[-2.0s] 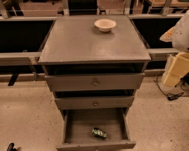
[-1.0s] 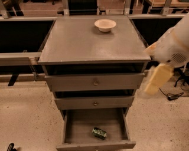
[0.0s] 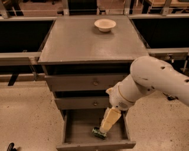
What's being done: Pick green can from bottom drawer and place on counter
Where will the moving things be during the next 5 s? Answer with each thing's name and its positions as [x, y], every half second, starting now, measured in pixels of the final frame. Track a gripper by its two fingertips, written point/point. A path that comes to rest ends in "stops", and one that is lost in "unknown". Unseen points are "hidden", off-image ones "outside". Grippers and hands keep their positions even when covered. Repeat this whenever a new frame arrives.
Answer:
robot gripper with yellow fingers: [103, 131]/[102, 126] [104, 134]/[103, 129] [107, 139]/[106, 134] [105, 136]/[104, 131] [105, 134]/[105, 130] [106, 134]/[105, 130] [105, 137]/[105, 132] [105, 137]/[105, 132] [104, 135]/[104, 131] stops

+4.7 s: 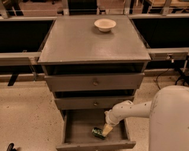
robot gripper with yellow fingers: [104, 135]/[104, 131] [103, 135]/[103, 131] [102, 136]/[102, 131] [101, 136]/[101, 131] [100, 137]/[100, 130] [99, 137]/[99, 130] [98, 137]/[99, 130] [97, 137]/[98, 129] [96, 136]/[98, 129] [96, 134]/[97, 129] [96, 133]/[97, 127]

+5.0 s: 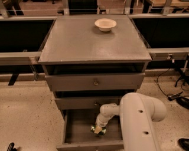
green can: [98, 130] [101, 120] [103, 111] [105, 101] [105, 90] [106, 80] [107, 73] [110, 64] [111, 57] [108, 55] [100, 50]
robot gripper with yellow fingers: [96, 133]/[97, 127] [98, 124]/[99, 116] [100, 115]/[101, 105] [102, 105]/[102, 95] [102, 94]/[101, 83] [104, 84]/[102, 73] [105, 78]/[103, 66] [107, 70]/[104, 57] [108, 64]/[104, 51] [106, 62]/[103, 49] [99, 56]/[95, 45]

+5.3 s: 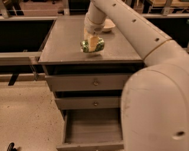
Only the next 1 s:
green can: [92, 45] [86, 36] [84, 33]
robot gripper with yellow fingers: [92, 51]/[88, 41] [85, 42]/[82, 33] [83, 39]/[81, 30]

